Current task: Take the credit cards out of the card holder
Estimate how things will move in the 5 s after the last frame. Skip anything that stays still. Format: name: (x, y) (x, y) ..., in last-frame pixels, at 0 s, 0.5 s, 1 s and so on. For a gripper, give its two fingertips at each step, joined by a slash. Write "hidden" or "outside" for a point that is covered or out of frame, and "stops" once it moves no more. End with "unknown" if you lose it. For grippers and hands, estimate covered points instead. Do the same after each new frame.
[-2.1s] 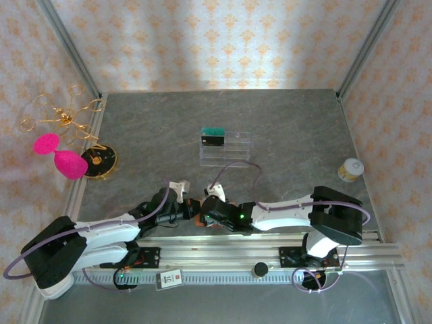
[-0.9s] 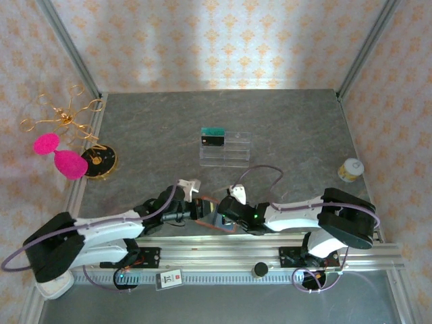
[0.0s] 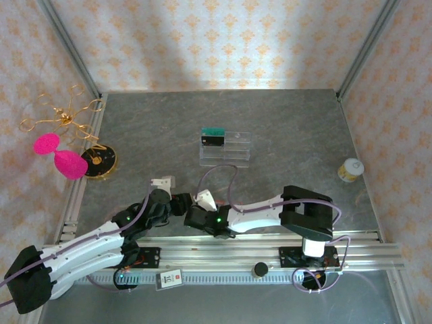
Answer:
robot's left gripper: (183, 196)/(190, 195) (188, 201)/(193, 201) (202, 208)/(203, 208) (203, 215)/(203, 215) (217, 213)/(218, 213) (227, 225)/(227, 225) (225, 224)/(225, 224) (204, 215)/(204, 215) stops
robot's right gripper: (205, 214)/(212, 211) (210, 213)/(210, 213) (206, 213)/(206, 213) (206, 213)/(207, 212) (224, 201)/(230, 200) (235, 205)/(235, 205) (231, 215)/(231, 215) (228, 213)/(228, 213) (208, 208)/(211, 208) (212, 213)/(215, 212) (217, 211)/(220, 211)

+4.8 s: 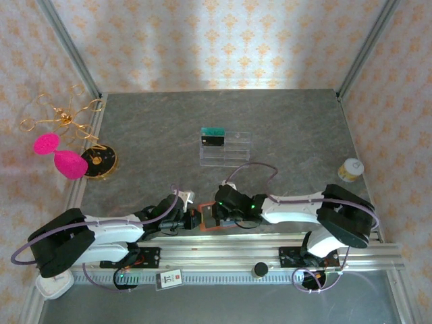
black credit card: (210, 216) (215, 215) (219, 214) (220, 213) (222, 213) (226, 210) (226, 191) (221, 161) (216, 142) (213, 139) (213, 141)
robot's left gripper: (203, 217)/(203, 217) (205, 216)/(205, 216) (206, 216)/(206, 216) (208, 213)/(208, 213) (215, 215)/(215, 215) (217, 215)/(217, 215) (216, 212)/(219, 212) (194, 191)/(211, 192) (175, 189)/(194, 187) (169, 188)/(189, 186) (168, 190)/(189, 187)
robot's right gripper: (215, 211)/(218, 211) (217, 212)/(220, 212) (225, 211)/(225, 211) (228, 211)/(228, 211) (228, 211)/(228, 211) (226, 210)/(226, 210) (235, 188)/(235, 188) (222, 150)/(222, 150) (215, 134)/(215, 134) stops

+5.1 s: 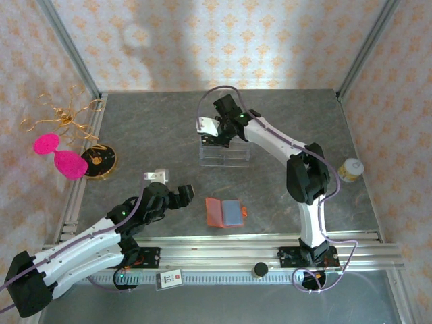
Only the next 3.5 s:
robot's left gripper: (168, 190)/(189, 187) (168, 190)/(189, 187) (177, 191)/(196, 189) (185, 190)/(204, 189) (138, 146)/(160, 134) (118, 155)/(141, 146) (115, 159)/(139, 150) (115, 155)/(139, 147)
robot's right gripper: (213, 137)/(213, 137) (211, 143)/(212, 137) (205, 135)/(209, 128) (244, 155)/(256, 154) (276, 146)/(299, 158) (281, 142)/(305, 155) (300, 138)/(323, 152) (304, 150)/(327, 161)

